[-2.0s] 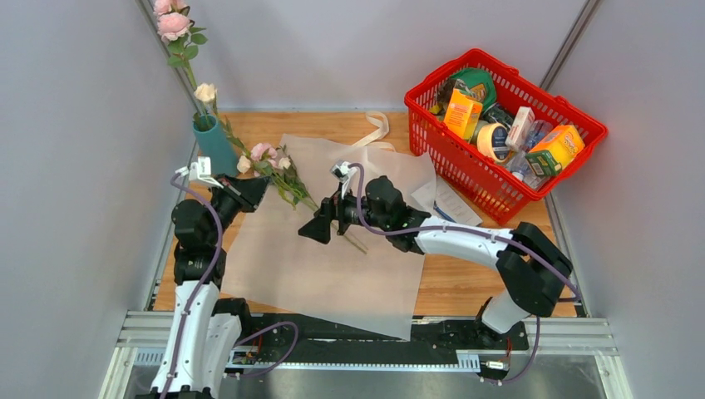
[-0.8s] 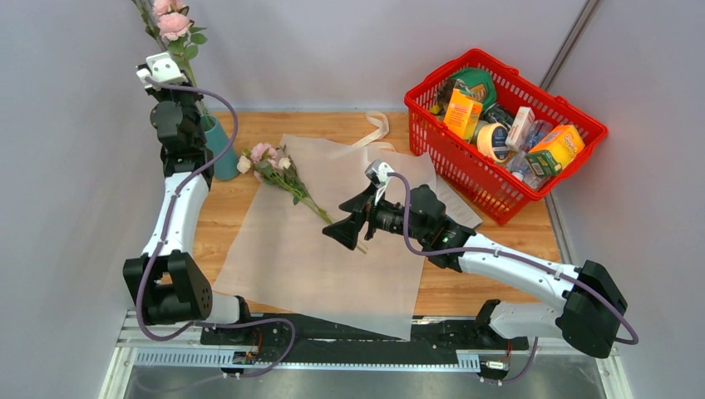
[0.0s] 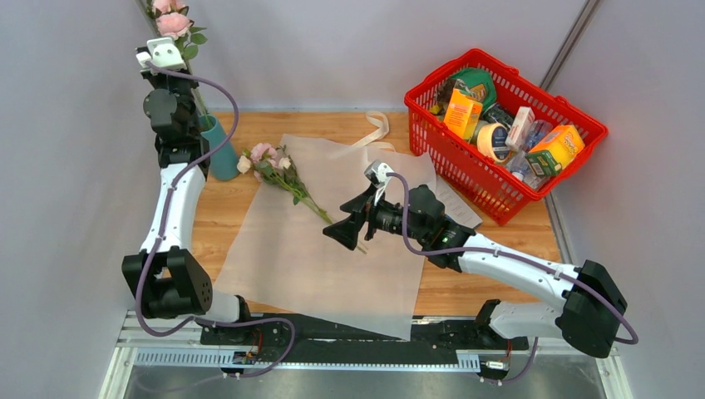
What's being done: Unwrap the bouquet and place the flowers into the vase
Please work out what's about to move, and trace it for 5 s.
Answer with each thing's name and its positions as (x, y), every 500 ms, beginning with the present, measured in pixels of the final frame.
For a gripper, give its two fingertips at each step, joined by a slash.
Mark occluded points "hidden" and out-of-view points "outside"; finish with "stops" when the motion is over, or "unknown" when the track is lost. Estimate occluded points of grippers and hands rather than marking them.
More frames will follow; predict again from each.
cream rose: (172, 42) (183, 55) (192, 65) (199, 72) (205, 77) stops
robot's left gripper: (165, 47)/(165, 47) (184, 83)/(184, 83) (179, 110)/(198, 103) (214, 157)/(233, 149) (268, 218)/(282, 213) stops
robot's right gripper: (323, 230)/(340, 208) (323, 230)/(340, 209) (330, 220)/(350, 205) (338, 216)/(361, 208) (328, 218)/(349, 211) (319, 208)/(335, 201) (321, 212)/(330, 208) (322, 212)/(326, 210) stops

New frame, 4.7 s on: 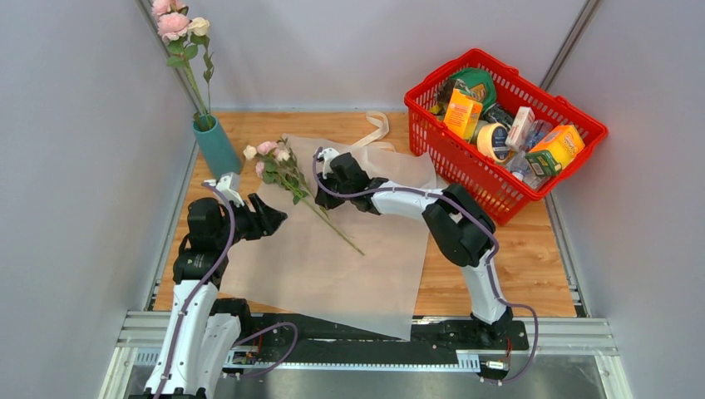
peach rose: (294, 190) (300, 191) (300, 195) (300, 195) (300, 194) (298, 190) (286, 184) (268, 179) (246, 168) (199, 115) (152, 62)
small cream rose with leafy stem: (310, 193) (317, 198) stops
robot's left gripper: (270, 217)/(285, 214) (270, 217)/(285, 214) (270, 218)/(285, 215) (270, 218)/(285, 215) (269, 217)/(285, 214) (269, 218)/(285, 215) (278, 196)/(289, 193) (286, 193)/(289, 192) (269, 180)/(269, 180) (188, 94)/(188, 94) (149, 50)/(149, 50)
robot's right gripper: (317, 201)/(317, 201) (327, 208)/(327, 208) (328, 208)/(329, 207) (315, 200)/(318, 198) (317, 204)/(318, 204) (313, 193)/(313, 193) (307, 206)/(307, 206) (296, 217)/(296, 217) (298, 235)/(314, 216) (328, 232)/(347, 210) (330, 232)/(350, 211)

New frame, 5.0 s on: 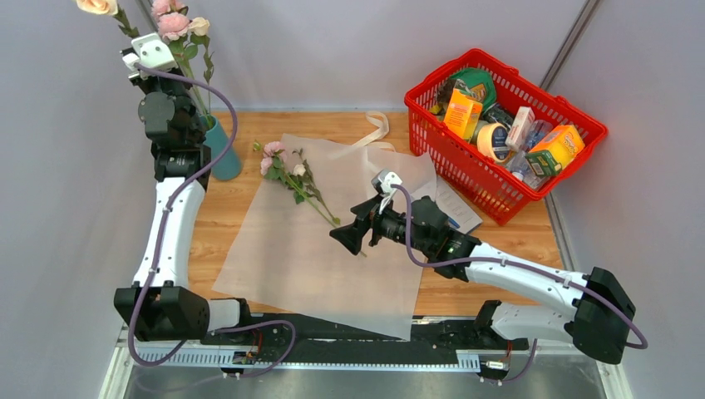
peach rose: (148, 57) (176, 64) (200, 77) stops
small cream rose with leafy stem: (322, 201) (322, 201) (322, 201) (322, 201) (322, 201) (322, 201) (322, 201) (322, 201) (322, 199) (322, 194) (318, 186)
robot's left gripper: (148, 50)/(148, 50) (179, 69)/(179, 69) (190, 100)/(209, 97) (200, 115)/(221, 108) (257, 187)/(272, 181) (266, 210)/(280, 207) (265, 210)/(279, 207) (264, 210)/(278, 207) (264, 210)/(278, 206) (269, 209)/(282, 205) (288, 199)/(296, 195)
robot's right gripper: (330, 232)/(350, 210) (333, 230)/(354, 208) (334, 231)/(355, 210) (336, 231)/(360, 213) (335, 227)/(360, 213) (327, 217)/(342, 208) (327, 208)/(334, 205) (329, 212)/(335, 209) (330, 209)/(330, 209) (329, 198)/(329, 198) (324, 200)/(325, 200)

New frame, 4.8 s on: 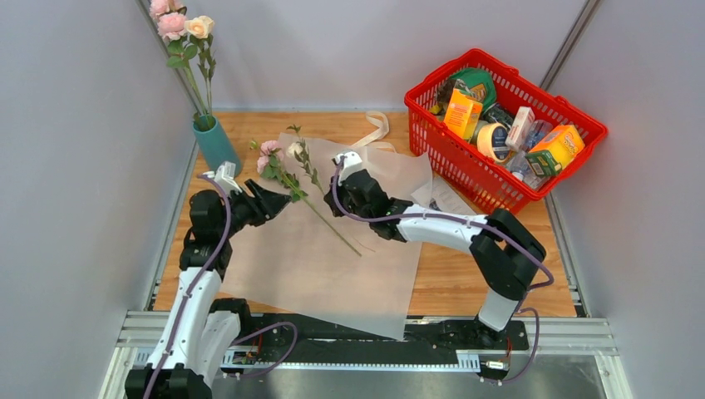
small cream rose with leafy stem: (322, 186) (312, 185) (302, 184) (289, 179) (274, 168) (256, 174) (255, 156) (228, 103) (197, 67) (192, 48) (194, 56)
robot's left gripper: (280, 201)/(290, 196) (299, 195)/(307, 191) (308, 197)/(314, 194) (303, 189)/(303, 189) (288, 182)/(288, 182) (280, 184)/(280, 184) (276, 178)/(276, 178) (250, 130)/(250, 130) (190, 69)/(190, 69) (176, 61)/(176, 61) (193, 71)/(193, 71)
robot's right gripper: (326, 197)/(326, 197) (313, 202)/(313, 202) (312, 204)/(312, 204) (312, 216)/(324, 208) (321, 237)/(330, 231) (334, 229)/(334, 229) (321, 240)/(321, 240) (318, 243)/(343, 224) (336, 236)/(362, 218) (341, 232)/(368, 214) (342, 232)/(369, 214)

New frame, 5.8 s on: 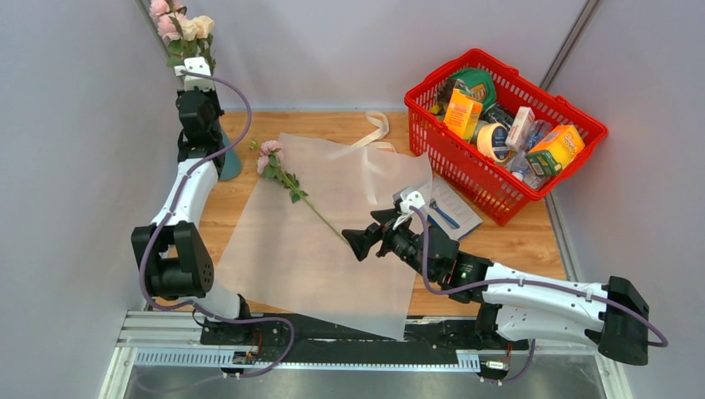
small cream rose with leafy stem: (198, 73) (197, 88) stops
robot's left gripper: (200, 90)/(200, 90) (194, 106)/(210, 102) (196, 109)/(216, 102) (248, 179)/(264, 175) (265, 209)/(280, 206) (262, 210)/(277, 207) (262, 210)/(277, 207) (262, 210)/(277, 207) (262, 210)/(277, 207) (261, 210)/(277, 206) (270, 211)/(283, 207)
robot's right gripper: (344, 231)/(371, 213) (346, 232)/(374, 214) (339, 232)/(368, 216) (336, 211)/(365, 199) (338, 204)/(355, 198) (331, 208)/(341, 204) (321, 210)/(328, 207) (318, 215)/(324, 212) (321, 212)/(321, 212) (316, 203)/(317, 203) (320, 212)/(320, 212)

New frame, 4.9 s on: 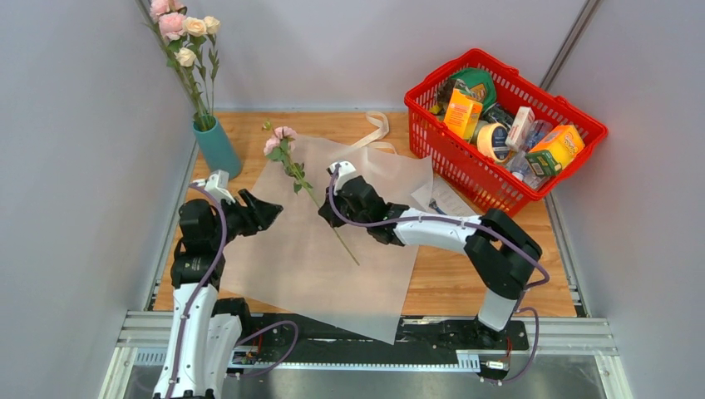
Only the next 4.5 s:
pink flower stem: (307, 188) (296, 190) (283, 183) (246, 145) (199, 92) (190, 68) (182, 43) (184, 59) (186, 76) (187, 88)
robot's left gripper: (268, 210)/(281, 206) (289, 202)/(298, 199) (307, 201)/(307, 201) (279, 174)/(279, 174) (216, 107)/(216, 107) (176, 60)/(176, 60) (185, 63)/(185, 63) (193, 84)/(193, 84) (192, 110)/(210, 105) (214, 133)/(234, 129)
robot's right gripper: (320, 211)/(320, 211) (311, 219)/(312, 219) (308, 227)/(311, 226) (314, 227)/(337, 213) (331, 225)/(356, 210) (335, 225)/(360, 210) (335, 225)/(360, 210) (335, 226)/(361, 210) (336, 228)/(361, 212) (340, 223)/(367, 208)

